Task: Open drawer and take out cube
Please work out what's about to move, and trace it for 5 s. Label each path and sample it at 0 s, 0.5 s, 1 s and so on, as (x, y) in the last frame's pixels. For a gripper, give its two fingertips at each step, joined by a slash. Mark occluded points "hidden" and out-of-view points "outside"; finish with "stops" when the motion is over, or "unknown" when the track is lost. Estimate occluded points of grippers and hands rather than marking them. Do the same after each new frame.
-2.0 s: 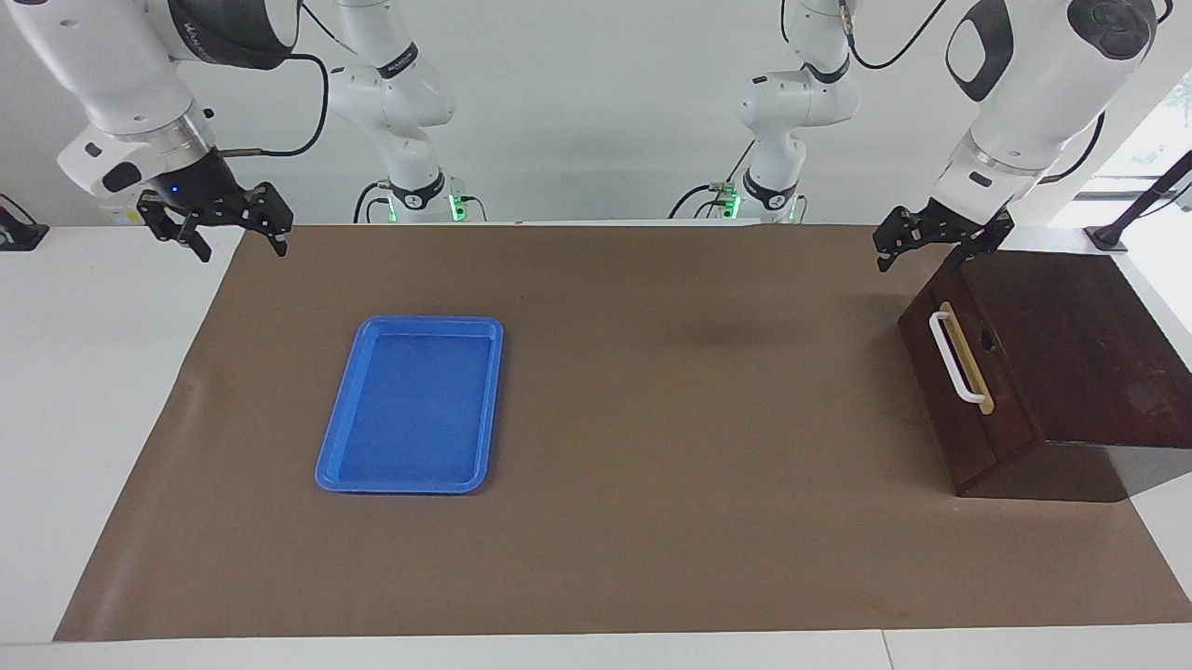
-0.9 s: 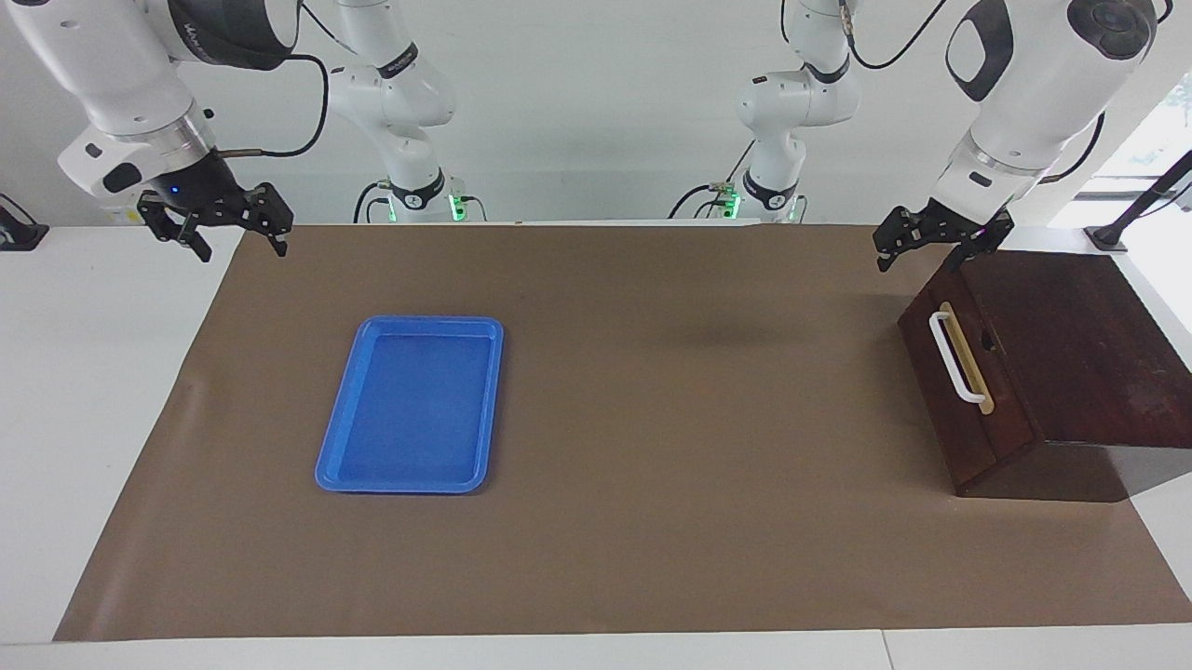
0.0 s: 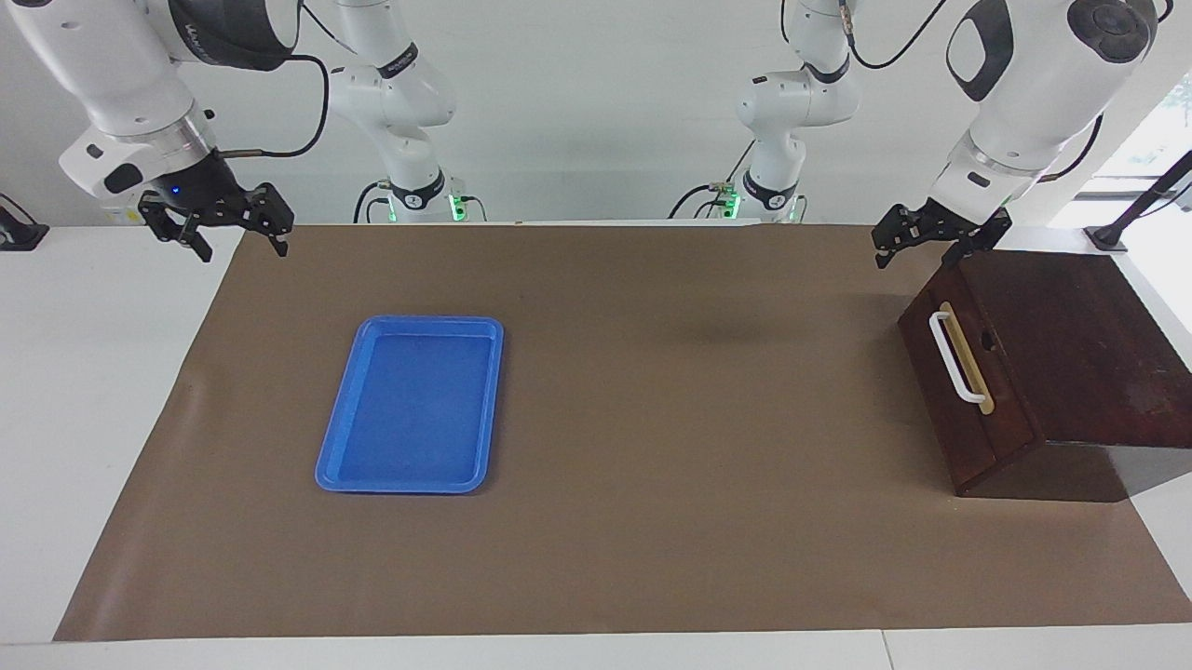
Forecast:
wooden drawer with white handle: (1010, 359) (1010, 359) (1010, 359) (1010, 359) (1010, 359) (1010, 359) (1010, 359) (1010, 359) (1007, 359) (986, 359) (962, 359)
yellow cube: hidden hidden hidden hidden hidden hidden hidden hidden hidden (984, 353) (959, 352)
robot's left gripper: (884, 263)/(945, 263) (890, 294)/(956, 293) (891, 357)/(960, 356) (925, 382)/(994, 379) (915, 387)/(979, 381) (912, 382)/(974, 375) (910, 379)/(971, 371) (908, 380)/(969, 372) (900, 383)/(960, 375) (875, 385)/(935, 377) (847, 382)/(905, 373)

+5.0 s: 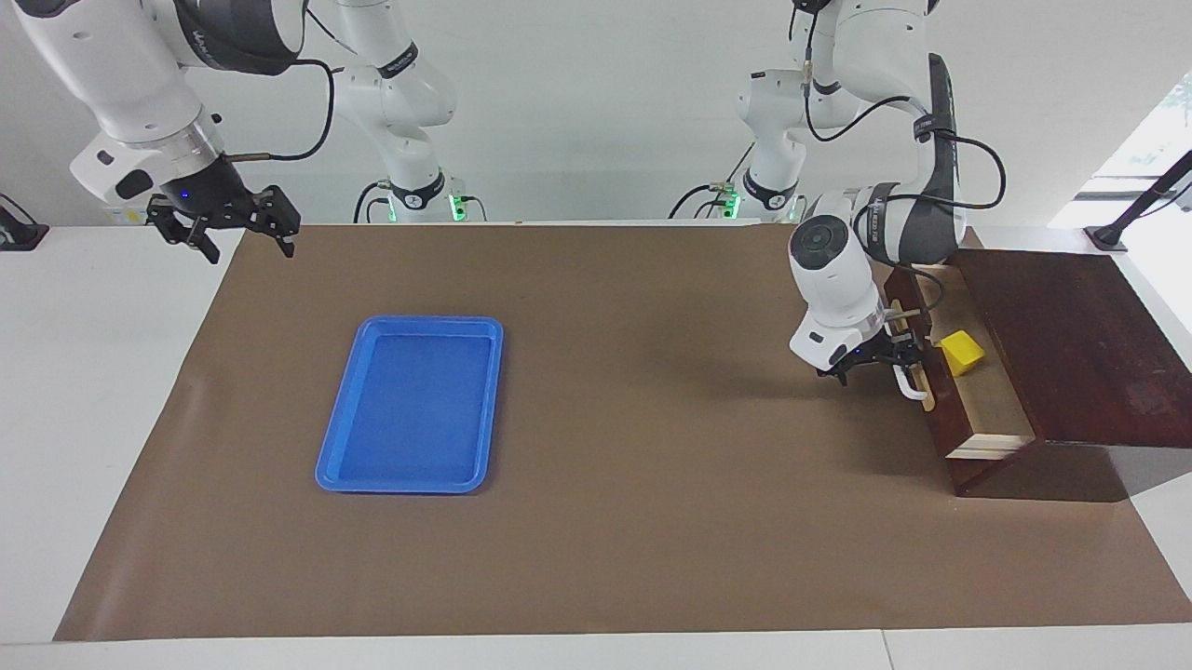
robot's left gripper: (848, 382)/(906, 374) (825, 375)/(882, 368) (808, 372)/(865, 366) (807, 370)/(865, 362) (819, 343)/(884, 328) (863, 353)/(908, 321) (935, 367)/(937, 318) (1020, 374)/(979, 326) (1000, 370)/(951, 328) (982, 366)/(935, 325) (973, 375)/(927, 335)
robot's right gripper: (218, 258)/(287, 253) (218, 258)/(288, 253) (218, 258)/(288, 253) (218, 258)/(288, 253) (211, 261)/(281, 256) (204, 262)/(275, 258) (192, 257)/(261, 255) (189, 266)/(260, 259) (181, 264)/(251, 257) (178, 263)/(248, 256) (168, 256)/(237, 249)

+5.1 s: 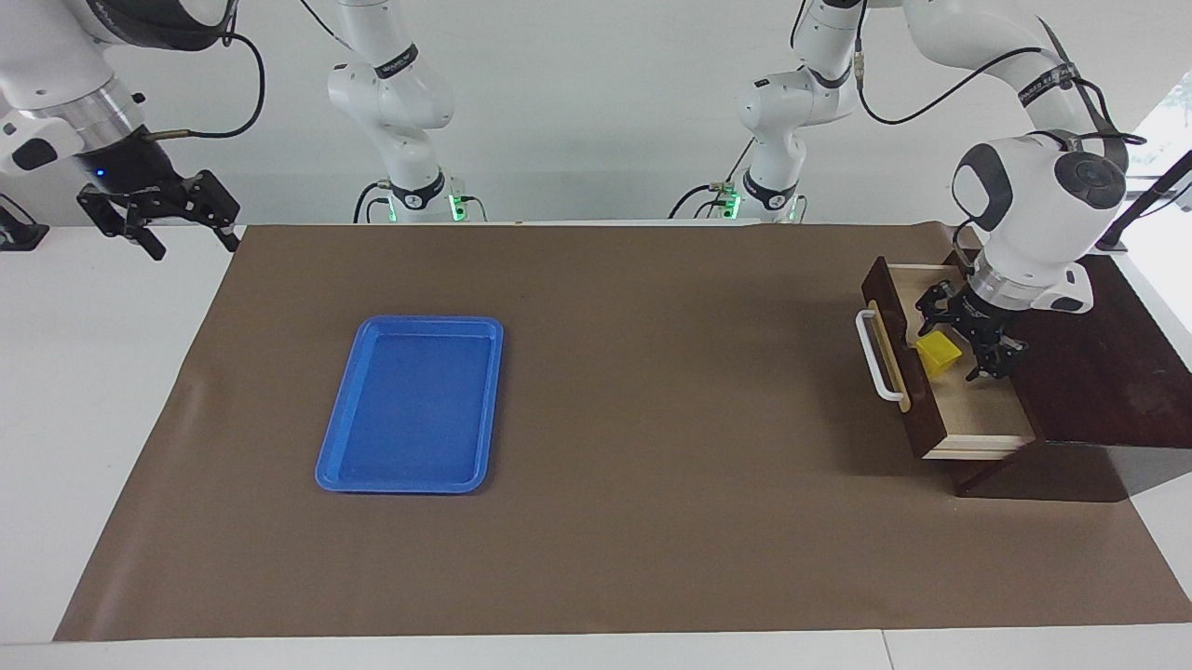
yellow cube: (937, 352) (937, 352) (937, 352) (937, 352) (937, 352) (936, 351) (930, 334) (894, 309) (794, 311) (734, 336) (726, 341)
robot's left gripper: (973, 375)/(927, 335) (983, 372)/(936, 332) (985, 370)/(938, 331) (978, 369)/(933, 330) (967, 364)/(934, 336) (960, 362)/(934, 339) (974, 340)/(947, 315) (920, 320)/(899, 291) (821, 324)/(810, 294) (747, 355)/(740, 324) (752, 356)/(742, 326)
robot's right gripper: (163, 255)/(232, 248) (155, 253)/(224, 245) (181, 256)/(246, 253) (193, 261)/(256, 259) (198, 261)/(259, 261) (210, 260)/(268, 264) (282, 263)/(328, 276) (403, 281)/(433, 308) (534, 306)/(551, 343) (605, 296)/(616, 337) (645, 272)/(658, 313)

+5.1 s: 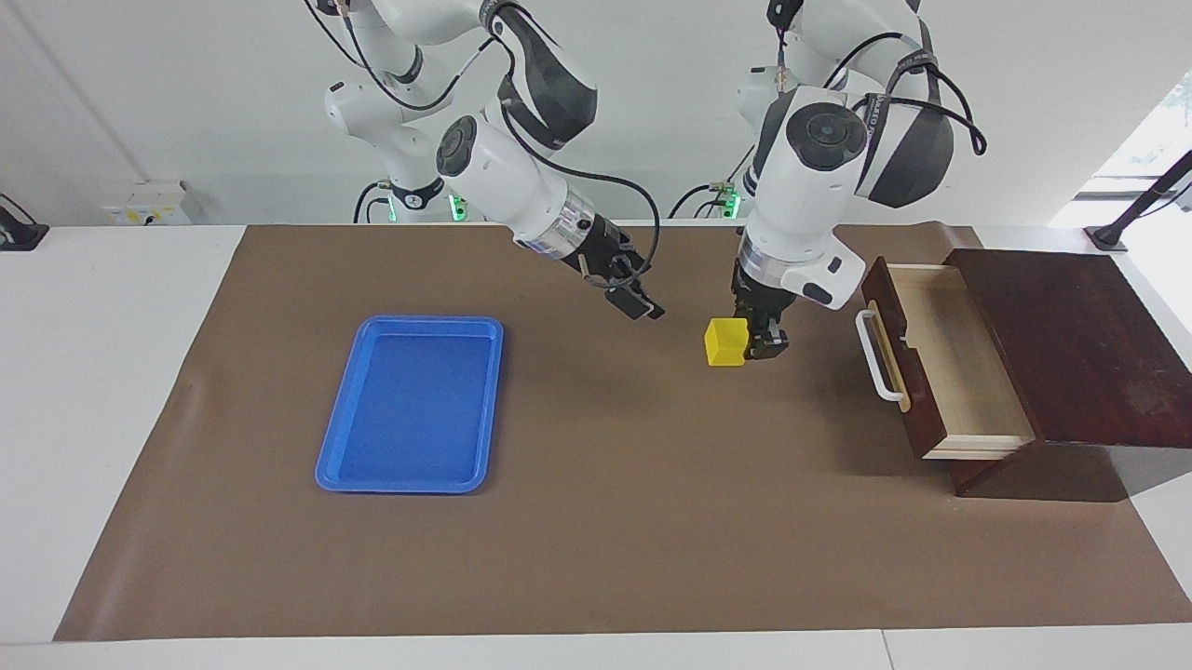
yellow cube: (726, 341) (724, 340) (715, 338) (710, 335) (711, 337) (712, 339) (709, 344) (679, 362) (589, 388) (473, 393) (441, 376)
robot's left gripper: (752, 356)/(742, 326) (753, 356)/(741, 326) (740, 352)/(728, 323) (733, 349)/(721, 320) (734, 350)/(722, 321) (735, 353)/(723, 324) (735, 354)/(722, 322) (756, 341)/(732, 292) (811, 355)/(796, 303) (865, 388)/(850, 342) (891, 388)/(876, 343)
robot's right gripper: (646, 272)/(659, 313) (666, 286)/(677, 328) (690, 312)/(702, 357) (699, 316)/(712, 362) (702, 325)/(712, 361) (703, 330)/(711, 359) (703, 331)/(710, 360) (692, 343)/(698, 371) (573, 381)/(569, 415) (470, 382)/(465, 416) (438, 364)/(434, 392)

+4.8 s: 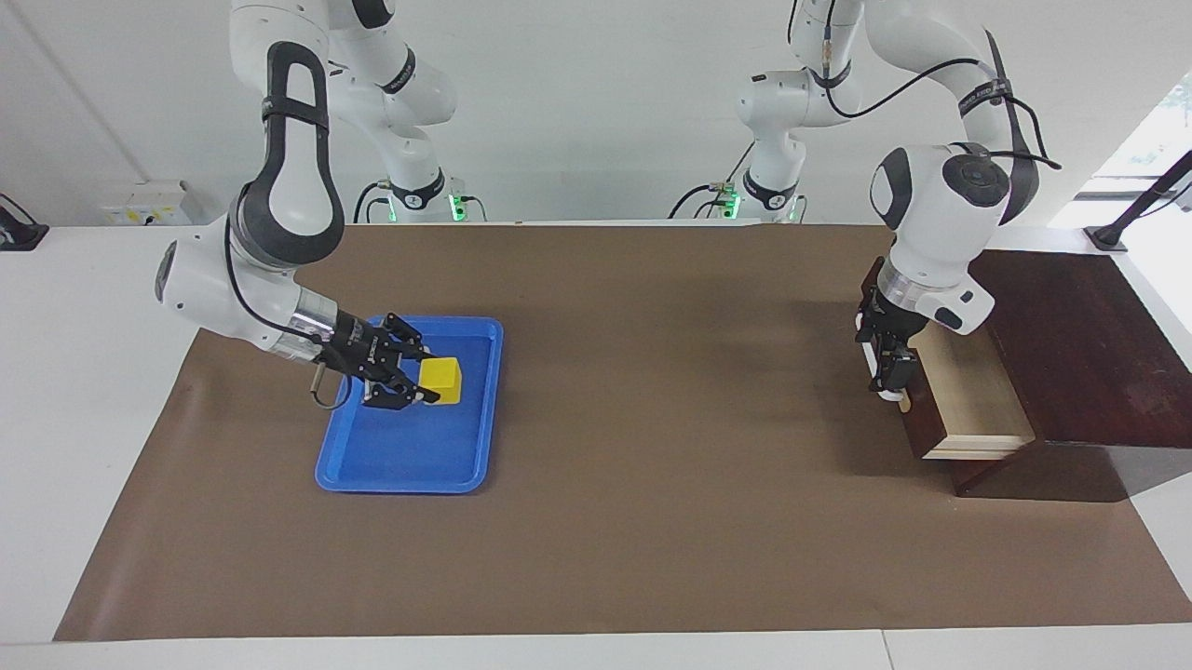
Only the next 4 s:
wooden drawer with white handle: (942, 359) (969, 359) (1009, 359) stops
yellow cube: (440, 380) (445, 366) (465, 357) stops
robot's left gripper: (878, 388)/(864, 344) (935, 385)/(920, 341) (986, 379)/(968, 336) (982, 373)/(969, 330) (959, 336)/(966, 295) (953, 308)/(992, 282) (916, 301)/(969, 286) (883, 288)/(943, 281) (891, 275)/(952, 268)
robot's right gripper: (442, 368)/(438, 397) (446, 355)/(443, 379) (466, 349)/(463, 371) (472, 344)/(471, 366) (471, 341)/(471, 365) (462, 338)/(459, 374) (399, 341)/(419, 368) (275, 310)/(335, 317) (232, 252)/(304, 250)

